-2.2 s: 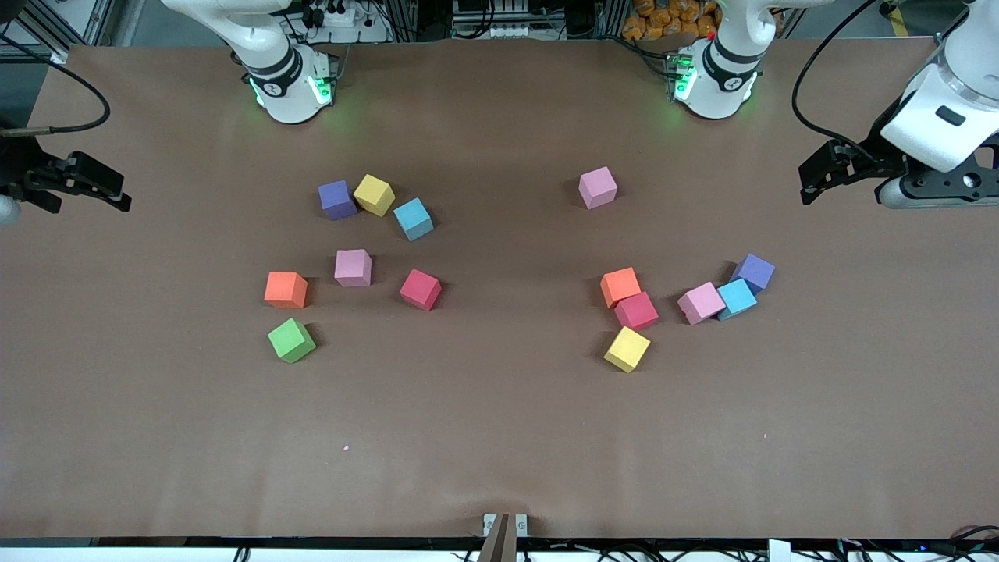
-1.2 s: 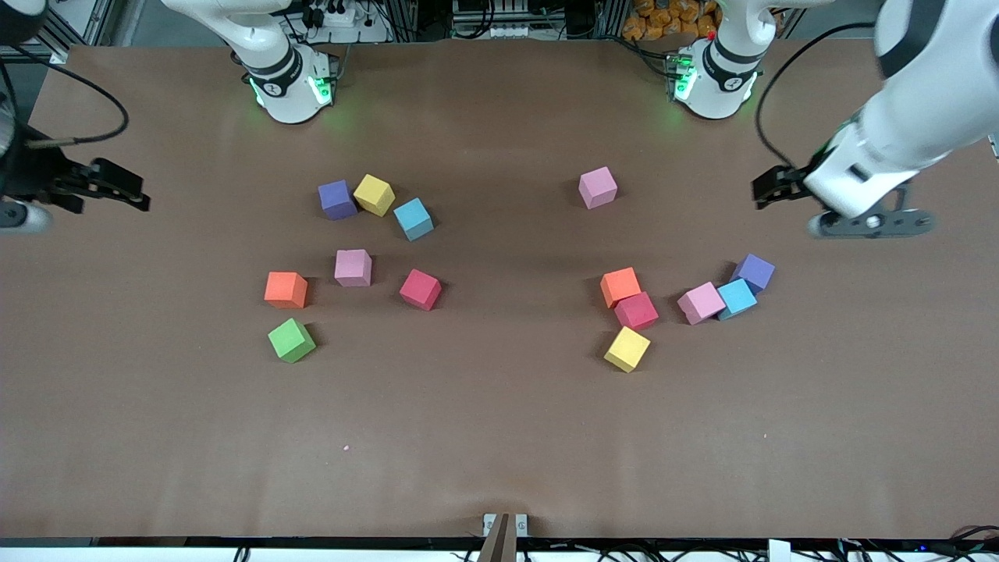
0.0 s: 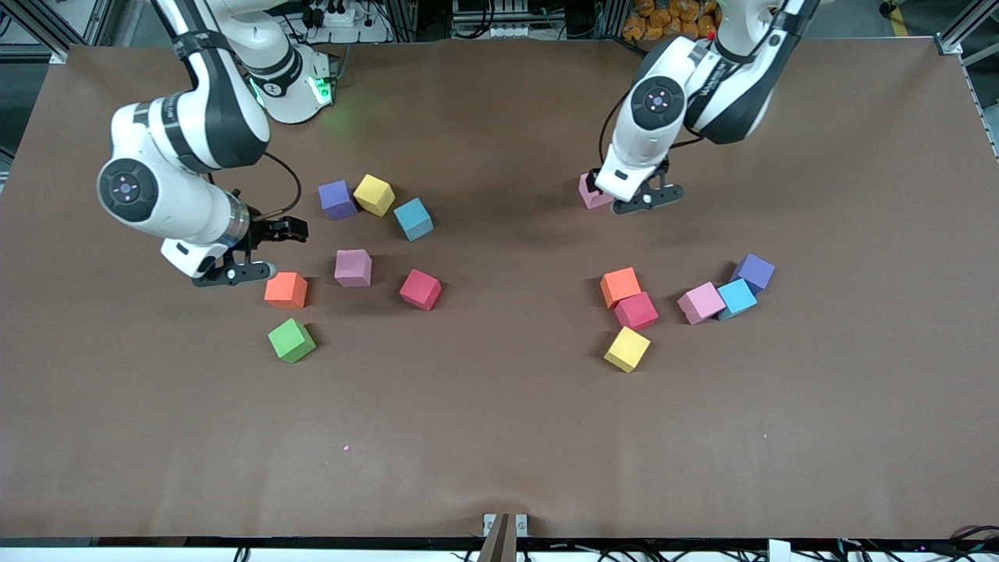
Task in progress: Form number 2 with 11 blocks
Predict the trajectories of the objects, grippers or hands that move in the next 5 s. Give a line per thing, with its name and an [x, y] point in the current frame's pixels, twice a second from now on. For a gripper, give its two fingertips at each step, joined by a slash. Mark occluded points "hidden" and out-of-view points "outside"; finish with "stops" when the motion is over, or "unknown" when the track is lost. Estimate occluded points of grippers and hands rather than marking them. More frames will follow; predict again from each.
pink cube: [598, 187] [598, 187] [598, 187] [598, 187] hidden hidden hidden hidden [522, 176] [513, 177] [512, 182]
purple cube: [337, 200] [337, 200] [337, 200] [337, 200] [337, 200] [337, 200] [337, 202] [337, 205] hidden [354, 200] [367, 187]
robot's left gripper: [601, 192]/[643, 180] [578, 196]/[614, 181] [571, 199]/[606, 184] [580, 193]/[615, 176] [580, 194]/[615, 178] [580, 196]/[609, 182] [564, 192]/[587, 185] [522, 184]/[547, 181] [501, 170]/[526, 171] [497, 171]/[521, 171] [498, 180]/[522, 180]
robot's right gripper: [256, 244]/[301, 238] [280, 226]/[322, 218] [283, 218]/[324, 209] [288, 215]/[327, 207] [301, 207]/[339, 197] [314, 204]/[350, 192] [321, 208]/[349, 200] [323, 213]/[347, 205] [318, 217]/[343, 209] [336, 206]/[358, 190] [352, 196]/[366, 174]

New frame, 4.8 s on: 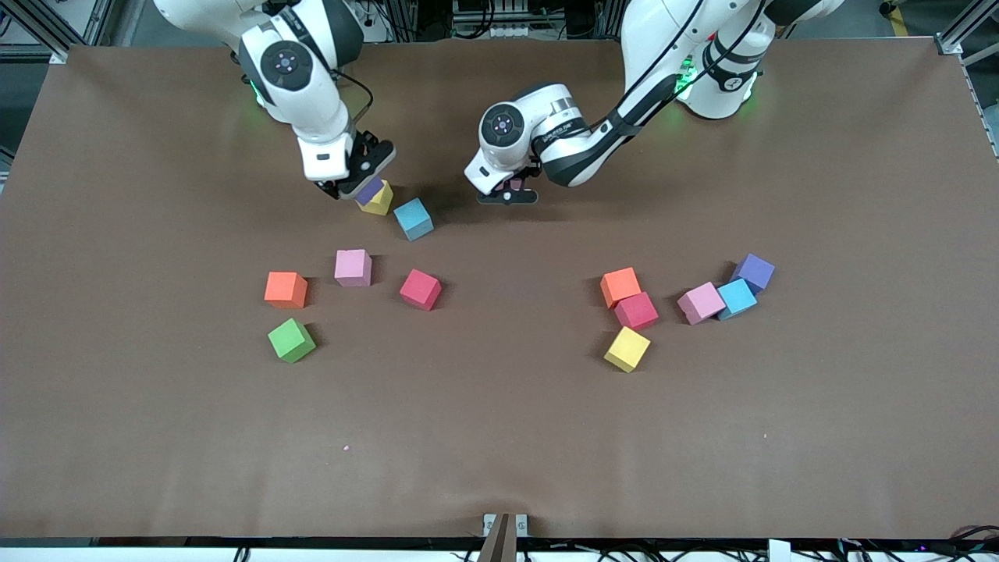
purple cube: [367, 187] [367, 186] [378, 183] [393, 181] [425, 181] [458, 181] [477, 183] [482, 184] stops
robot's left gripper: [497, 176]/[521, 175] [496, 185]/[525, 184] [500, 190]/[540, 185] [554, 244]/[595, 230] [639, 296]/[680, 279] [662, 311]/[704, 293] [636, 311]/[676, 293] [620, 309]/[660, 291] [646, 320]/[685, 300] [689, 327]/[732, 318] [694, 311]/[736, 330]
robot's right gripper: [350, 195]/[369, 176] [356, 198]/[365, 174] [373, 196]/[380, 172] [386, 193]/[390, 169] [431, 189]/[433, 166] [461, 190]/[464, 167] [473, 197]/[476, 175] [478, 199]/[480, 177] [480, 202]/[482, 181] [484, 207]/[487, 175] [482, 199]/[488, 165]

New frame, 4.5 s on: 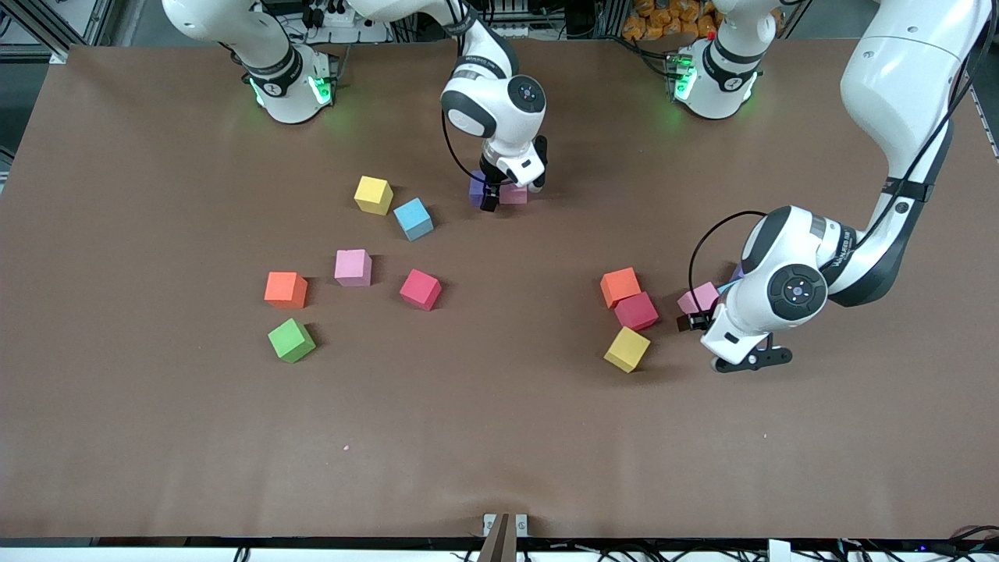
pink cube: [701, 303] [701, 303] [701, 303] [701, 303] [701, 303] [701, 303] [701, 303] [697, 303] [663, 288] [626, 251] [585, 215]
robot's left gripper: [689, 326]/[733, 318] [695, 311]/[737, 331] [713, 303]/[740, 338] [699, 288]/[723, 326] [695, 285]/[717, 323] [692, 286]/[714, 322] [693, 289]/[712, 324] [693, 297]/[706, 319] [662, 276]/[674, 299] [621, 237]/[631, 260] [579, 204]/[584, 227]
robot's right gripper: [484, 208]/[487, 175] [481, 198]/[488, 165] [440, 233]/[458, 199] [399, 247]/[433, 225] [360, 260]/[400, 247] [384, 240]/[421, 224] [380, 234]/[415, 215] [390, 227]/[424, 208] [391, 228]/[425, 209] [395, 232]/[427, 214] [400, 233]/[422, 221]

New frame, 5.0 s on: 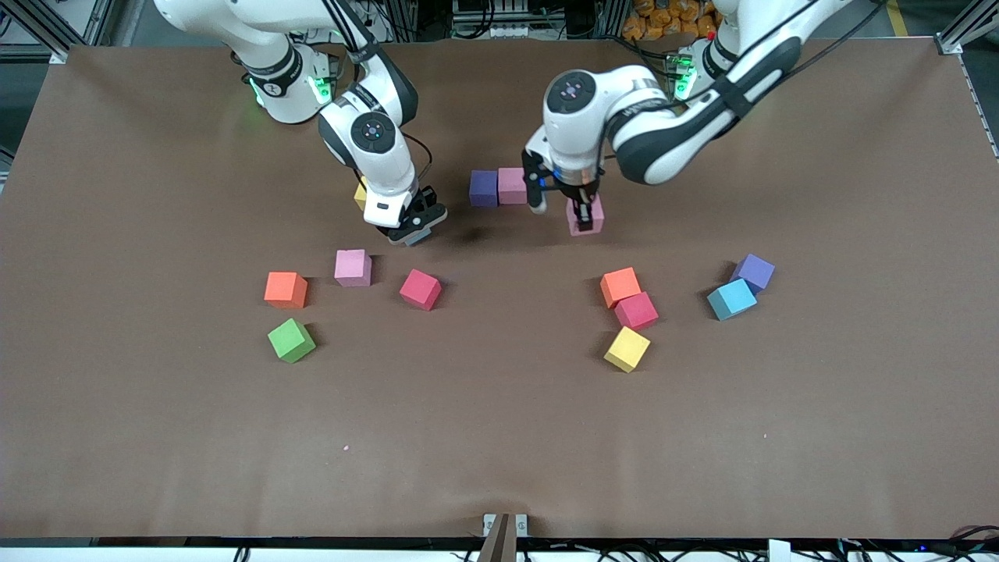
pink cube: [585, 215] [572, 204] [558, 193] [549, 186] [547, 186] [544, 187] stops
light blue cube: [412, 225] [403, 230] [394, 235] [389, 239] [389, 239] [389, 239] [389, 239] [389, 239] [394, 236] [405, 229] [415, 223]
robot's left gripper: [580, 204]/[585, 227] [560, 184]/[562, 206] [552, 176]/[554, 197] [546, 176]/[548, 196] [542, 179]/[543, 199] [540, 179]/[540, 199] [537, 178]/[538, 198] [535, 173]/[535, 201] [533, 175]/[535, 208] [530, 175]/[535, 209] [556, 196]/[569, 231]
robot's right gripper: [400, 233]/[422, 221] [382, 242]/[406, 231] [379, 242]/[403, 232] [374, 244]/[399, 235] [374, 244]/[399, 235] [374, 244]/[399, 234] [374, 244]/[399, 234] [375, 243]/[399, 234] [377, 241]/[402, 233] [393, 231]/[419, 225] [407, 227]/[432, 222]

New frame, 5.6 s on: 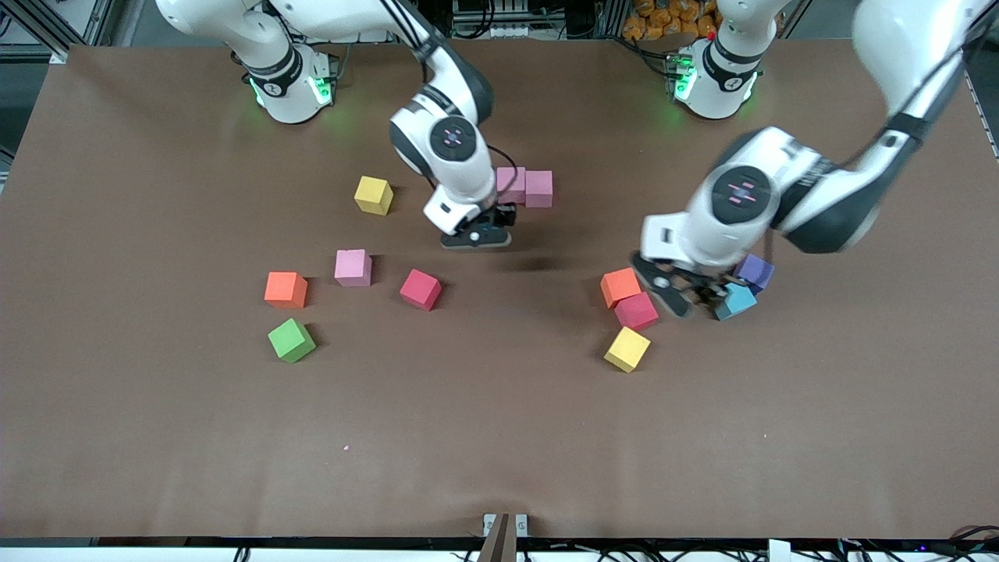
light blue cube: hidden [520, 232] [534, 221] [537, 215] stops
robot's left gripper: [667, 265]/[701, 300] [713, 288]/[748, 320] [717, 285]/[746, 320] [722, 282]/[748, 317] stops
robot's right gripper: [474, 232]/[499, 231] [510, 234]/[534, 235] [521, 220]/[545, 222] [524, 214]/[548, 216] [524, 213]/[548, 215] [526, 211]/[549, 213] [523, 211]/[552, 213] [519, 209]/[556, 212] [513, 218]/[554, 221] [507, 217]/[549, 219] [451, 248]/[495, 253]

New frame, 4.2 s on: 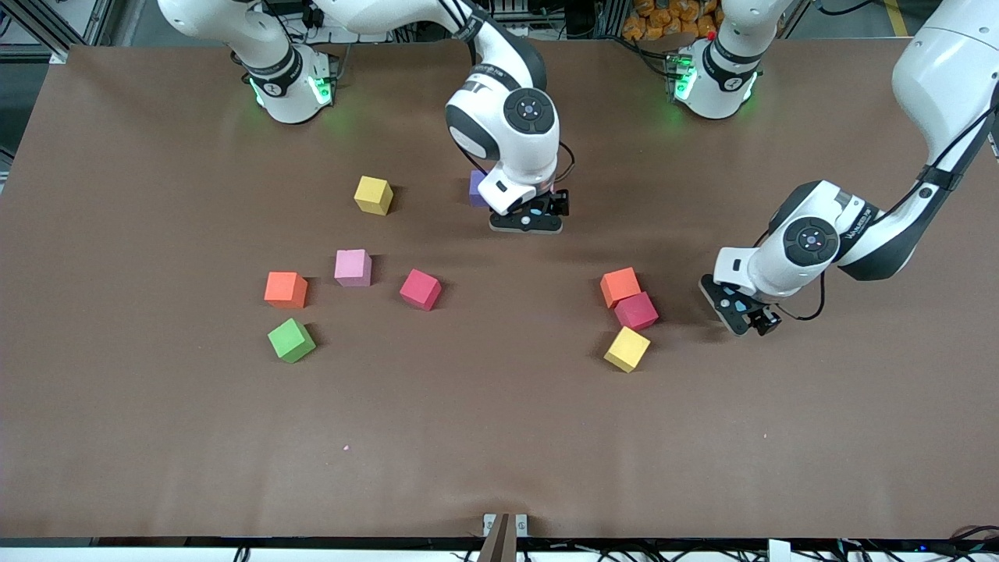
light blue cube: [734, 300] [734, 300] [734, 300] [734, 300] [734, 300] [731, 302] [716, 306] [680, 306] [620, 292] [588, 280] hidden
robot's left gripper: [725, 289]/[751, 325] [728, 288]/[753, 324] [726, 286]/[751, 321] [723, 284]/[747, 319] [721, 283]/[745, 318] [726, 289]/[742, 312] [716, 293]/[732, 313] [677, 295]/[697, 314] [608, 282]/[634, 293] [572, 269]/[599, 270] [550, 257]/[574, 255]
robot's right gripper: [508, 217]/[550, 220] [488, 226]/[531, 229] [421, 265]/[465, 271] [363, 280]/[406, 279] [318, 283]/[360, 276] [321, 275]/[361, 268] [325, 275]/[365, 268] [332, 277]/[366, 271] [338, 279]/[362, 274] [349, 274]/[373, 270] [367, 267]/[392, 264]

